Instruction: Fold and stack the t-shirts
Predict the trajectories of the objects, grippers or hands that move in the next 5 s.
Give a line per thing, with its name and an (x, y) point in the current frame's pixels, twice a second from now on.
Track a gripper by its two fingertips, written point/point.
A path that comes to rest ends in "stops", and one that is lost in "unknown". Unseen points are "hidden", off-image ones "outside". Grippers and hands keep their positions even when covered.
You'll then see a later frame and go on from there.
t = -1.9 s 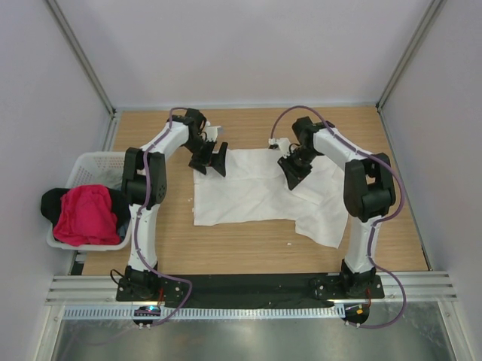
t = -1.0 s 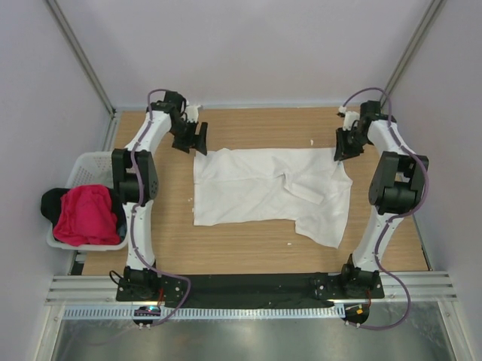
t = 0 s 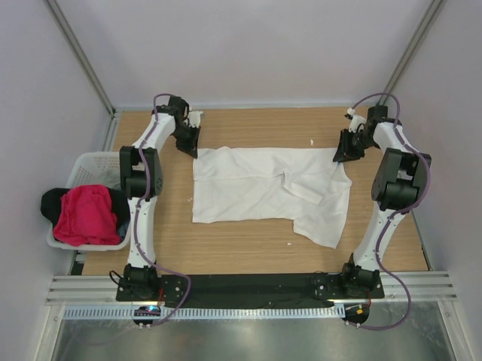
white t-shirt: (275, 189) (275, 189) (275, 189) (275, 189) (275, 189) (274, 188) (273, 187) (273, 187) (274, 185) (275, 180) (274, 173)
robot's left gripper: (197, 157)/(197, 157) (197, 159)/(197, 159) (198, 159)/(198, 159) (197, 159)/(197, 159) (196, 160)/(196, 160) (194, 155)/(194, 155) (189, 147)/(198, 150) (202, 139)/(214, 143) (207, 161)/(218, 163) (207, 159)/(219, 161) (201, 145)/(219, 150)
robot's right gripper: (334, 161)/(338, 161) (334, 162)/(337, 163) (335, 163)/(339, 164) (337, 163)/(337, 163) (335, 164)/(335, 164) (340, 163)/(340, 163) (341, 158)/(345, 158) (334, 143)/(340, 144) (316, 160)/(321, 160) (315, 151)/(321, 151) (318, 146)/(324, 146)

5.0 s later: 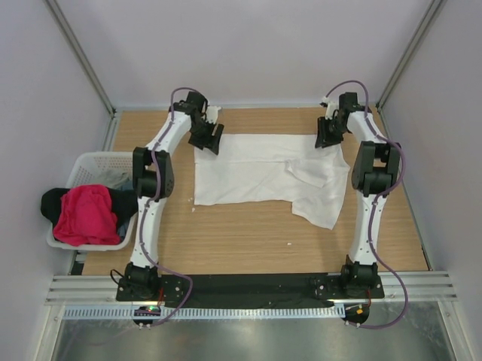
white t-shirt: (274, 173) (274, 173) (274, 173) (274, 173) (274, 173) (274, 173) (274, 173) (274, 173) (274, 173) (272, 169) (271, 163)
robot's left gripper: (204, 149)/(218, 153) (192, 107)/(215, 115) (191, 163)/(212, 168) (170, 186)/(190, 196) (172, 185)/(191, 194) (174, 188)/(192, 196) (187, 200)/(200, 202) (193, 201)/(202, 202) (198, 202)/(198, 202) (198, 193)/(198, 193) (201, 164)/(201, 164)
robot's right gripper: (316, 147)/(322, 146) (329, 134)/(345, 129) (323, 214)/(335, 200) (330, 245)/(335, 230) (328, 236)/(332, 223) (330, 222)/(330, 220) (330, 219)/(331, 219) (331, 218)/(331, 218) (331, 218)/(331, 217) (332, 197)/(332, 197) (330, 168)/(330, 168)

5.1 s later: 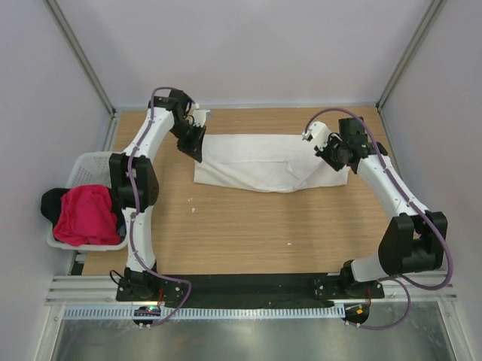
white t-shirt: (271, 162) (268, 156) (269, 153) (266, 149) (264, 147) (264, 147) (264, 147) (258, 153) (255, 158) stops
robot's left gripper: (201, 161)/(201, 161) (196, 148)/(196, 148) (198, 147)/(198, 147) (191, 144)/(191, 144) (180, 131)/(193, 133) (193, 148)/(205, 150) (196, 157)/(207, 159) (193, 173)/(204, 176) (201, 182)/(212, 189) (197, 171)/(205, 181) (198, 188)/(206, 197)
robot's right gripper: (328, 161)/(328, 161) (323, 139)/(323, 139) (319, 128)/(319, 127) (319, 126)/(320, 126) (316, 124)/(323, 118) (312, 130)/(326, 123) (302, 151)/(315, 147) (299, 148)/(312, 145) (299, 136)/(312, 134) (307, 146)/(320, 148) (309, 156)/(322, 160)

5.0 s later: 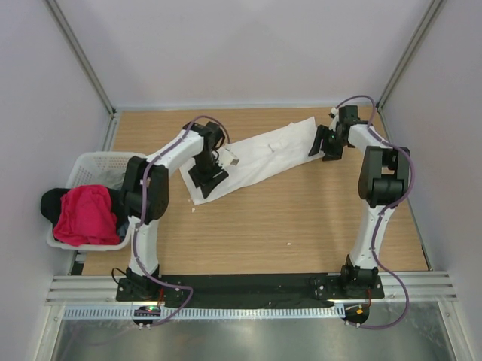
white t-shirt: (254, 159) (251, 159) (254, 165) (260, 171) (261, 175) (260, 178) (261, 180) stops
robot's left gripper: (198, 188)/(206, 197) (201, 205)/(203, 207) (228, 219)/(228, 219) (256, 234)/(256, 234) (273, 239)/(273, 239) (287, 243)/(287, 243) (291, 243)/(291, 244) (289, 221)/(294, 236) (250, 181)/(267, 200) (217, 222)/(235, 216) (222, 235)/(236, 227)
robot's right gripper: (309, 156)/(322, 160) (309, 148)/(321, 152) (306, 139)/(318, 143) (294, 135)/(306, 138) (285, 132)/(296, 134) (272, 130)/(282, 133) (270, 130)/(281, 132) (285, 132)/(299, 134) (305, 162)/(318, 169) (294, 221)/(304, 234) (288, 230)/(300, 242)

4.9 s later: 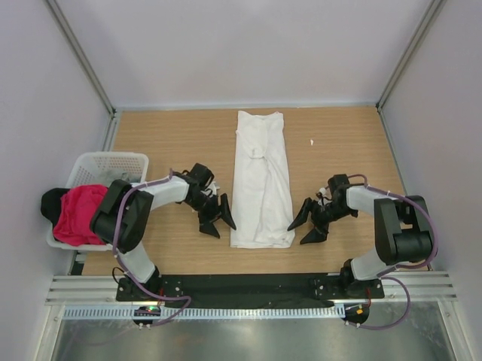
white t-shirt: (262, 182) (262, 182) (262, 181) (263, 173) (265, 161) (266, 152) stops
robot's left gripper: (221, 236)/(235, 228) (226, 240)/(239, 231) (236, 245)/(242, 241) (245, 240)/(245, 240) (254, 195)/(254, 195) (251, 169)/(251, 168) (236, 155)/(248, 152) (229, 183)/(242, 178) (235, 186)/(247, 179) (240, 186)/(251, 178) (246, 185)/(246, 185)
robot's right gripper: (289, 229)/(300, 242) (280, 229)/(292, 241) (278, 231)/(284, 237) (279, 231)/(279, 231) (287, 194)/(287, 194) (284, 159)/(284, 159) (281, 139)/(289, 145) (297, 163)/(306, 169) (294, 173)/(303, 180) (288, 174)/(296, 182) (283, 179)/(283, 180)

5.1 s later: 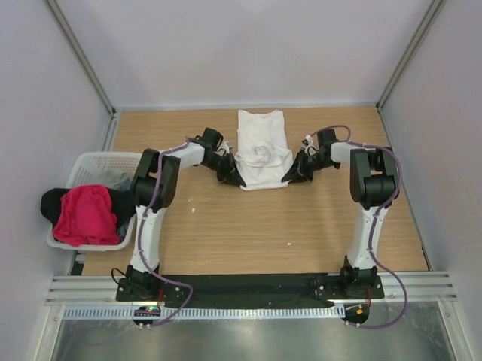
white t-shirt: (264, 151) (267, 154) (265, 163) (264, 154) stops
robot's left gripper: (245, 185)/(245, 185) (244, 168)/(244, 168) (241, 191)/(241, 191) (242, 136)/(250, 133) (221, 132)/(236, 132) (217, 138)/(226, 133) (249, 147)/(254, 141) (255, 159)/(259, 153) (255, 163)/(260, 157) (255, 163)/(260, 157) (243, 158)/(249, 154)
robot's right gripper: (283, 181)/(283, 181) (287, 172)/(288, 172) (288, 192)/(288, 192) (280, 132)/(286, 137) (286, 132)/(297, 136) (289, 146)/(302, 148) (287, 140)/(298, 144) (283, 138)/(288, 147) (274, 140)/(278, 148) (269, 150)/(272, 152) (284, 149)/(284, 150)

